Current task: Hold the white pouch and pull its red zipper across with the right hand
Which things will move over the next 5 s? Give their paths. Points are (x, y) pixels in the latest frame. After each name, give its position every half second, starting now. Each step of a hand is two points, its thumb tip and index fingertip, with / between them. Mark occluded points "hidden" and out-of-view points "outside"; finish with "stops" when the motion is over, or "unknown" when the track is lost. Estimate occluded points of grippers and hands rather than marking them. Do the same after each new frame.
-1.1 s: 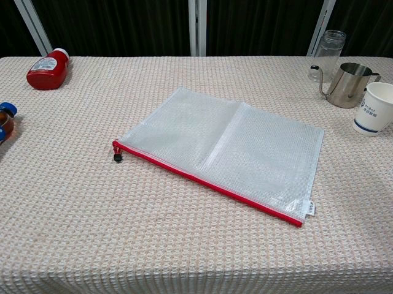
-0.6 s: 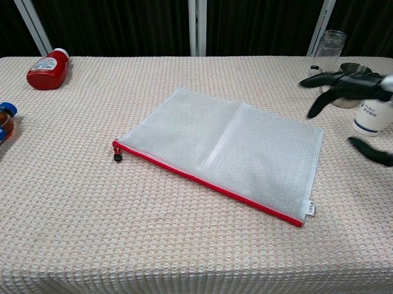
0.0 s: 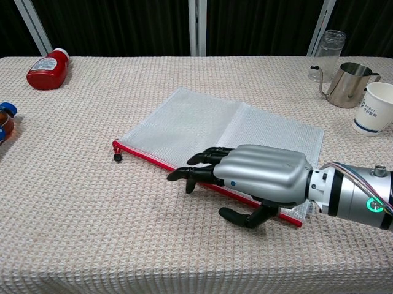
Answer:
white mesh pouch with red zipper: (230, 148) (247, 118) (247, 118) (247, 118) (247, 118) (247, 118) (250, 121) (258, 126) stops
left robot hand: outside outside outside outside outside outside outside (95, 130)/(116, 86) (148, 131)/(163, 89) (167, 123)/(174, 105) (172, 123)/(176, 113)
right robot hand: (220, 211)/(168, 178) (237, 161)/(192, 123) (179, 148)/(143, 119) (143, 142)/(129, 134) (133, 140)/(129, 137) (133, 132)/(130, 129) (140, 110)/(135, 107) (153, 86)/(148, 82) (152, 81)/(147, 77) (150, 79)/(145, 75) (149, 79)/(144, 75)

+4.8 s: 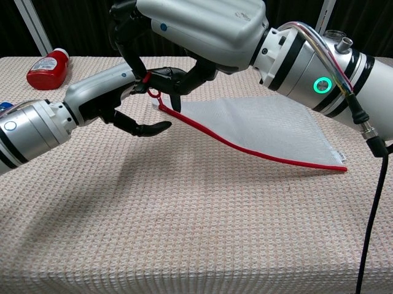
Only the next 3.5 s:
white mesh pouch with red zipper: (257, 127) (255, 127) (249, 127) (233, 115) (213, 109) (187, 98) (190, 103) (219, 124)
left robot hand: (170, 124)/(177, 111) (175, 122)/(174, 115) (163, 117)/(160, 111) (147, 89)/(146, 79) (132, 74)/(129, 63) (106, 71)/(100, 61) (101, 86)/(97, 76) (87, 130)/(101, 91)
right robot hand: (150, 79)/(145, 76) (149, 78)/(144, 75) (169, 88)/(164, 83) (188, 99)/(184, 94) (225, 105)/(221, 101) (297, 126)/(292, 121) (358, 133)/(354, 128) outside

